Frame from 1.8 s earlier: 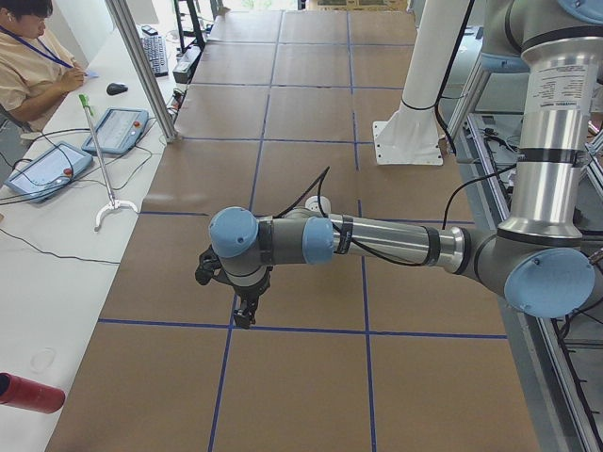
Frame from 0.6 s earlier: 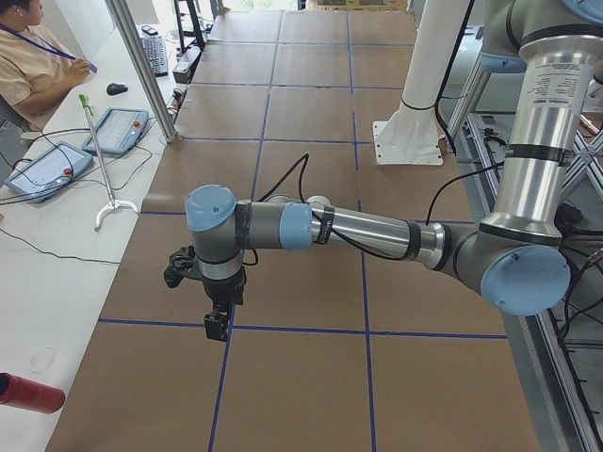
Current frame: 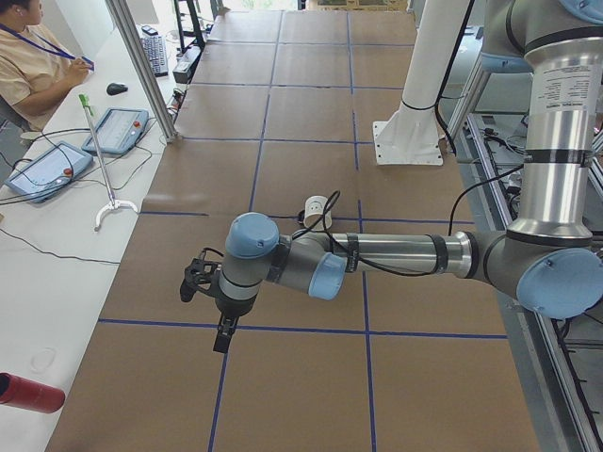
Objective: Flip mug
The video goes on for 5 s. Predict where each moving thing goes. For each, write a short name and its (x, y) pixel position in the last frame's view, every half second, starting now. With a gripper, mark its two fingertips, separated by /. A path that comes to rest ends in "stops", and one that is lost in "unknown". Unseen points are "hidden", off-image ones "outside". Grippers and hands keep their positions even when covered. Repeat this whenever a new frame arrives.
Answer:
robot's left gripper: (221, 347)/(232, 312) (242, 311)/(246, 277) (261, 274)/(260, 244) (284, 252)/(279, 225) (296, 232)/(290, 207) (300, 220)/(295, 196) (309, 218)/(304, 195) (315, 217)/(309, 194) stops

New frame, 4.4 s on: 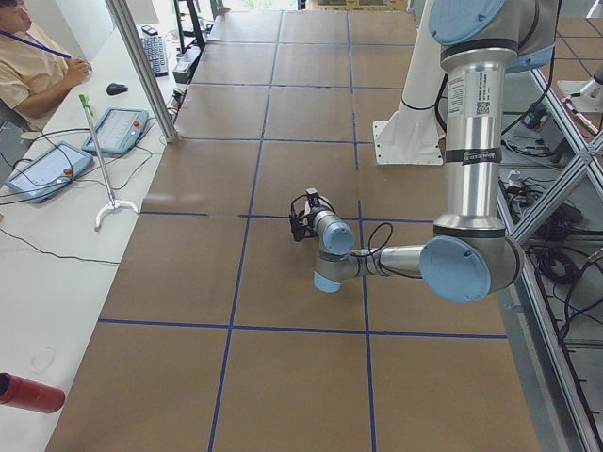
white mug with black handle: (317, 213) (317, 212) (317, 212) (317, 211) hidden hidden hidden hidden (293, 129) (299, 128) (300, 129)
robot's left gripper: (313, 217)/(309, 195) (312, 216)/(308, 196) (312, 214)/(309, 199) (311, 204)/(310, 201) (303, 185)/(302, 183) (294, 174)/(293, 172) (274, 149)/(273, 147) (275, 130)/(273, 129) (286, 123)/(285, 122) (294, 123)/(293, 122) (289, 125)/(288, 124)

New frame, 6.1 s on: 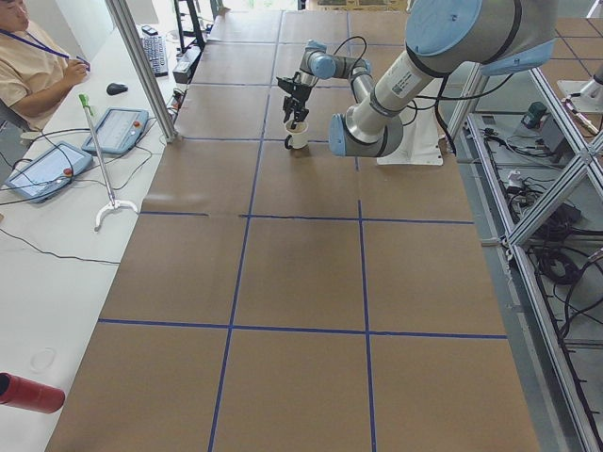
robot's left gripper: (291, 130)/(286, 125) (297, 117)/(287, 107) (286, 120)/(278, 108) (255, 139)/(250, 124) (232, 208)/(236, 187) (243, 296)/(256, 268) (271, 359)/(279, 321) (272, 339)/(276, 302) (263, 324)/(271, 289) (261, 324)/(270, 290) (257, 320)/(266, 286)

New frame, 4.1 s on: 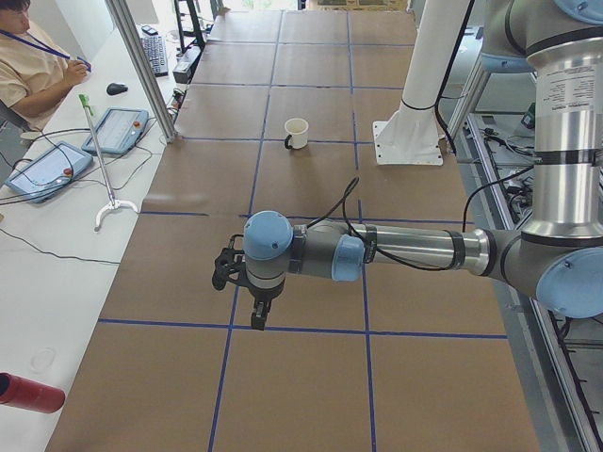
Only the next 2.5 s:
robot's left gripper: (261, 322)/(270, 288) (259, 323)/(268, 289) (257, 320)/(267, 286) (261, 323)/(270, 288) (271, 325)/(277, 290) (274, 323)/(280, 288)

